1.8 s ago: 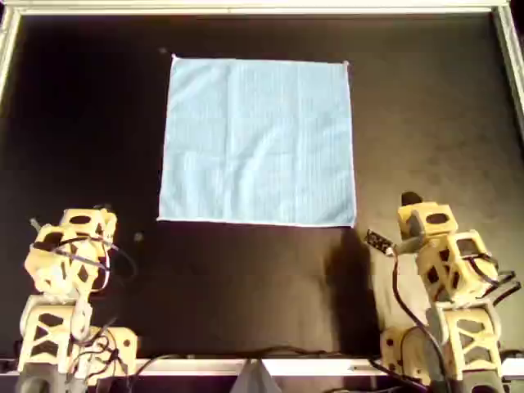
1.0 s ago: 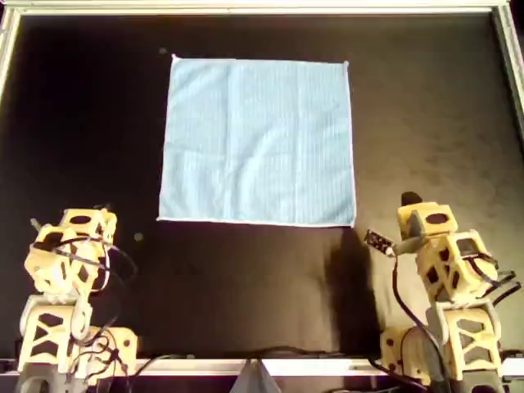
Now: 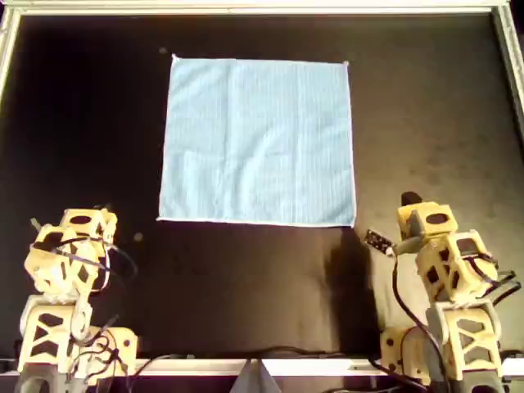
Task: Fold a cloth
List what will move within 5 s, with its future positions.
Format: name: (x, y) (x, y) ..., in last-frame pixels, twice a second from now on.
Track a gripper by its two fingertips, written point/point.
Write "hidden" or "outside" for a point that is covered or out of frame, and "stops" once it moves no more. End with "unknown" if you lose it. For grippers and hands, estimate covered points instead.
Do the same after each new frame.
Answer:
left gripper: (106, 205)/(102, 208) (104, 197)/(100, 207) (129, 223)/(125, 235) (147, 239)/(141, 251) (150, 240)/(144, 251) (154, 229)/(150, 242) (167, 213)/(162, 227) (178, 201)/(171, 215) (180, 200)/(175, 211) (177, 208)/(174, 213) (174, 216)/(172, 221)
right gripper: (409, 193)/(405, 196) (410, 187)/(405, 196) (378, 214)/(379, 226) (355, 239)/(362, 252) (350, 238)/(357, 252) (346, 228)/(353, 242) (340, 217)/(348, 231) (335, 208)/(344, 222) (336, 207)/(343, 217) (341, 214)/(344, 219) (343, 219)/(346, 224)

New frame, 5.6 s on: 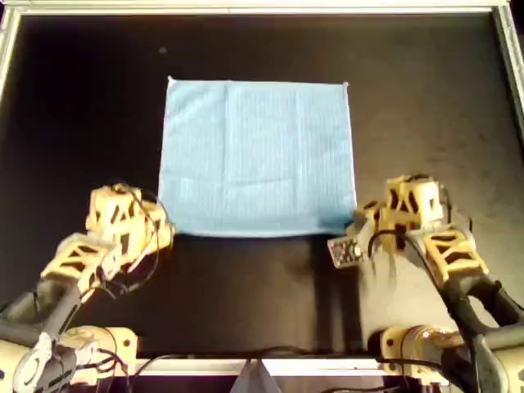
light blue cloth: (258, 159) (257, 147) (257, 135) (258, 127) (258, 123) (258, 119) (258, 115) stops
left gripper: (171, 225)/(169, 229) (178, 183)/(175, 187) (182, 141)/(180, 145) (182, 112)/(180, 116) (182, 104)/(179, 108) (181, 96)/(178, 99) (180, 83)/(173, 96) (166, 83)/(159, 97) (131, 96)/(125, 113) (131, 136)/(125, 151) (130, 175)/(125, 190)
right gripper: (346, 225)/(349, 229) (341, 185)/(344, 189) (334, 145)/(337, 149) (329, 116)/(331, 120) (331, 106)/(333, 110) (333, 96)/(334, 100) (336, 83)/(338, 95) (360, 80)/(359, 95) (408, 119)/(405, 134) (397, 150)/(394, 164) (386, 181)/(382, 195)

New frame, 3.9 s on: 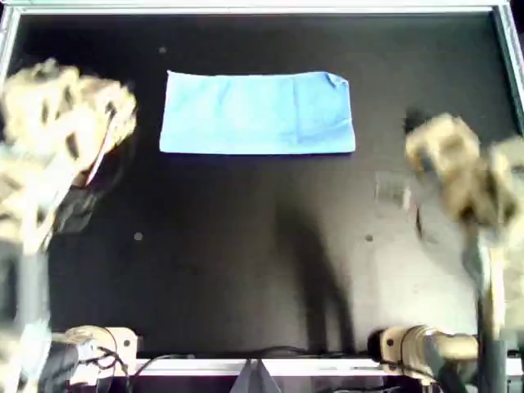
light blue cloth: (258, 115) (258, 115) (258, 115) (258, 115) (258, 115) (258, 115) (258, 115) (258, 115) (258, 115) (259, 115) (259, 125)
left gripper: (131, 88)/(124, 105) (131, 128)/(125, 143) (130, 167)/(125, 182) (134, 196)/(129, 210) (151, 183)/(146, 198) (156, 161)/(152, 176) (163, 144)/(160, 160) (170, 136)/(166, 153) (172, 130)/(170, 147) (173, 137)/(171, 145) (172, 150)/(169, 155)
right gripper: (410, 113)/(407, 128) (399, 144)/(396, 158) (388, 175)/(385, 189) (375, 197)/(373, 210) (354, 181)/(357, 197) (348, 160)/(351, 175) (342, 146)/(345, 160) (336, 136)/(340, 151) (335, 133)/(339, 147) (337, 139)/(340, 146) (341, 148)/(344, 153)

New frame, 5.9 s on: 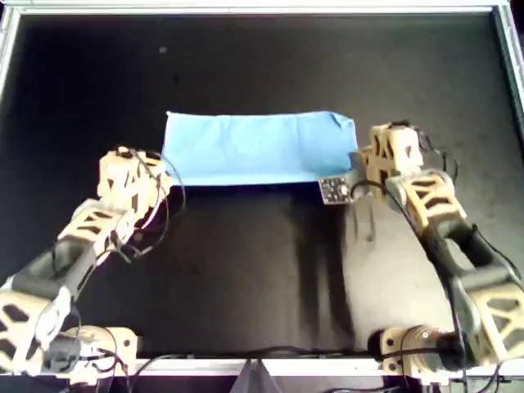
light blue cloth: (260, 149) (261, 168) (261, 172) stops
left gripper: (167, 176)/(165, 180) (169, 201)/(166, 205) (169, 205)/(167, 209) (167, 197)/(163, 213) (158, 195)/(153, 213) (122, 189)/(118, 204) (104, 184)/(100, 198) stops
right gripper: (351, 167)/(354, 172) (354, 188)/(356, 193) (355, 192)/(357, 197) (355, 185)/(359, 200) (367, 196)/(369, 213) (382, 203)/(381, 219) (388, 210)/(386, 224) (383, 212)/(383, 227) (364, 210)/(367, 225) (349, 203)/(357, 216) (351, 195)/(357, 206)

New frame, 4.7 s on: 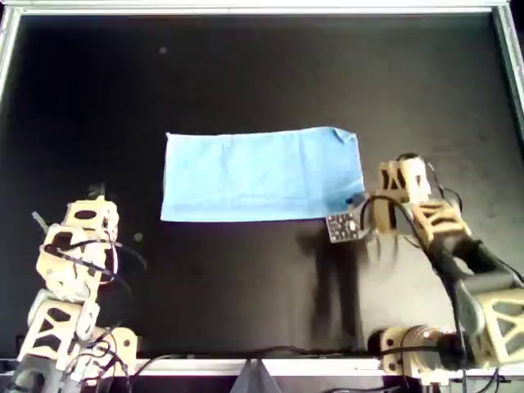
light blue cloth: (264, 175) (264, 175) (263, 175) (263, 174) (248, 177) (226, 180) (218, 180) (215, 181) stops
right gripper: (347, 200)/(355, 213) (353, 192)/(357, 201) (357, 186)/(360, 192) (360, 179)/(362, 184) (317, 170)/(319, 175) (249, 161)/(252, 166) (202, 177)/(204, 182) (178, 196)/(180, 200) (186, 184)/(192, 196) (271, 129)/(276, 145) (390, 134)/(394, 159)

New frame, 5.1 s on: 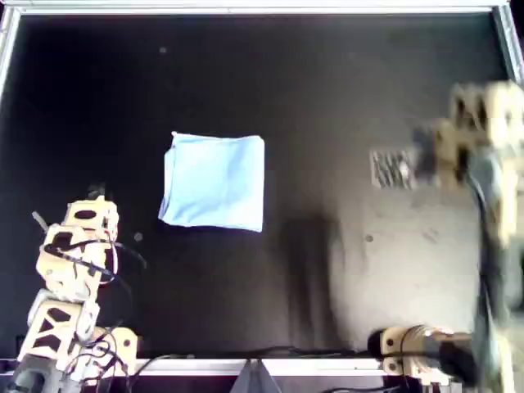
left gripper: (102, 183)/(98, 197) (102, 183)/(98, 197) (102, 183)/(98, 197) (105, 191)/(101, 204) (110, 202)/(105, 215) (111, 217)/(106, 229) stops
right gripper: (413, 135)/(418, 162) (425, 174)/(423, 191) (427, 185)/(423, 197) (426, 197)/(422, 209) (424, 215)/(421, 223) (418, 228)/(415, 233) stops

